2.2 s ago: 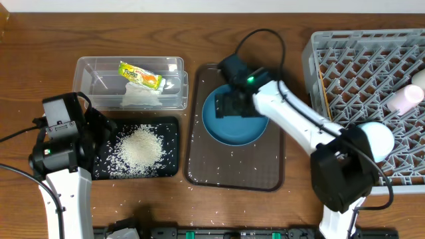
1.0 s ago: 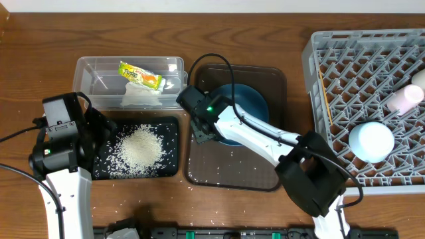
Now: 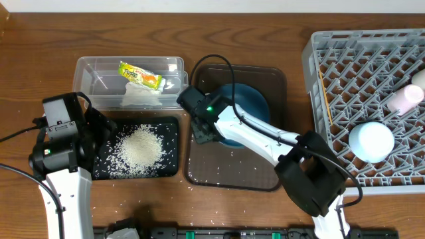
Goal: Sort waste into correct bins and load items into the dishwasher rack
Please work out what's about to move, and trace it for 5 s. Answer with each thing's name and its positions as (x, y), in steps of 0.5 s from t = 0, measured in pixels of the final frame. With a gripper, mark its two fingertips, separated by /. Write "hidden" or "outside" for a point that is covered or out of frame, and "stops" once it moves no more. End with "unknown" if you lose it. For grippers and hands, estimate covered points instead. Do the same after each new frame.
dark blue bowl: (236, 116) (256, 105) (306, 77) (344, 50) (342, 43) (344, 43) (346, 44) (348, 44) (349, 44) (365, 46) (372, 48)
robot's right gripper: (209, 133)/(210, 132) (222, 118)/(222, 118) (284, 61)/(284, 61) (336, 41)/(336, 41) (341, 37)/(341, 37) (354, 32)/(354, 32) (352, 33)/(352, 33) (354, 32)/(354, 32) (354, 33)/(354, 34) (373, 51)/(376, 57) (385, 60)/(390, 68)

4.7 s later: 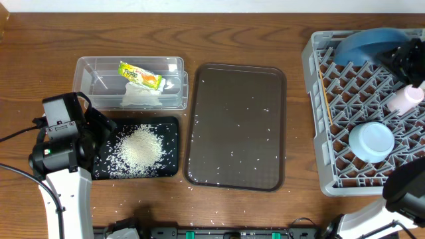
dark blue bowl: (372, 47) (373, 48) (373, 48) (371, 55) (366, 83) (363, 90) stops
robot's right gripper: (379, 56)/(383, 62) (390, 54)/(401, 67) (407, 20)/(407, 21) (371, 30)/(373, 31) (373, 47)/(376, 48) (383, 35)/(416, 52) (362, 81)/(387, 95) (346, 142)/(384, 157) (340, 148)/(376, 164) (337, 153)/(374, 168) (310, 143)/(346, 140)

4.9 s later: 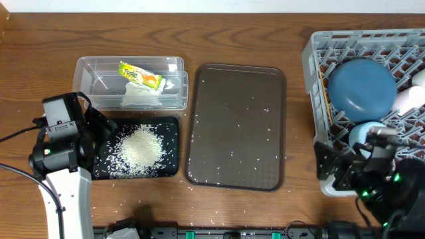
robot's left gripper: (78, 152)/(101, 122) (78, 152)/(101, 122) (78, 152)/(101, 122) (78, 152)/(101, 122) (78, 152)/(101, 122) (78, 152)/(101, 122) (78, 152)/(101, 122) (80, 157)/(103, 127) (94, 165)/(119, 139) (119, 151)/(146, 135) (122, 154)/(149, 140)
robot's right gripper: (314, 144)/(350, 144) (299, 141)/(332, 133) (307, 134)/(341, 131) (310, 136)/(346, 135) stops

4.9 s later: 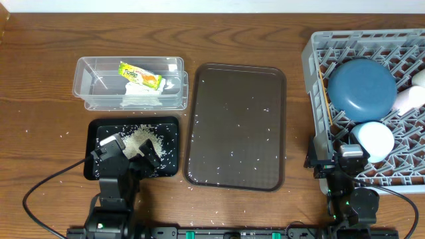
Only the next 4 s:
robot's left gripper: (122, 155)/(149, 141) (123, 151)/(149, 140) (118, 138)/(147, 131) (119, 136)/(151, 132) (115, 137)/(148, 134) stops

